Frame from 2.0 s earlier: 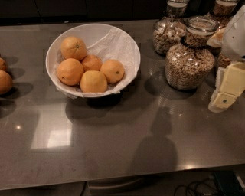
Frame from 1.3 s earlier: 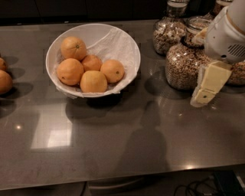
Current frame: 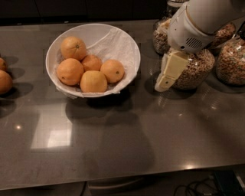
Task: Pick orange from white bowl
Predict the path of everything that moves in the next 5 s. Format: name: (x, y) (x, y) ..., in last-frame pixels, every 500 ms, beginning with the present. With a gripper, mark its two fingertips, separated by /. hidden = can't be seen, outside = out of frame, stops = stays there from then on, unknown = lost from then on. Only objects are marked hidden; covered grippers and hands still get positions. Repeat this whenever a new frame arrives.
robot gripper: (158, 90)/(160, 27) (147, 82)/(146, 25) (143, 83)/(142, 24) (135, 83)/(132, 23) (131, 83)/(126, 23) (128, 82)/(124, 24) (120, 77)/(116, 29) (115, 70)/(111, 41) (114, 71)/(111, 45) (115, 75)/(112, 46) (116, 80)/(114, 46)

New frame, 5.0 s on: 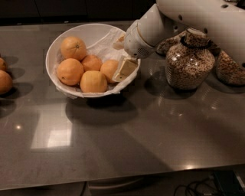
orange: (113, 71) (113, 71) (113, 71) (112, 71) (112, 71) (112, 70) (112, 69) (112, 66) (114, 61) (110, 58) (100, 44)
robot gripper: (116, 80)/(114, 46) (114, 81)/(112, 48) (113, 85)/(110, 53) (111, 87)/(108, 55) (110, 86)/(107, 57) (110, 84)/(107, 58) (110, 83)/(107, 57) (111, 80)/(108, 53) (114, 76)/(110, 48) (109, 72)/(104, 44) (100, 60)/(91, 30)

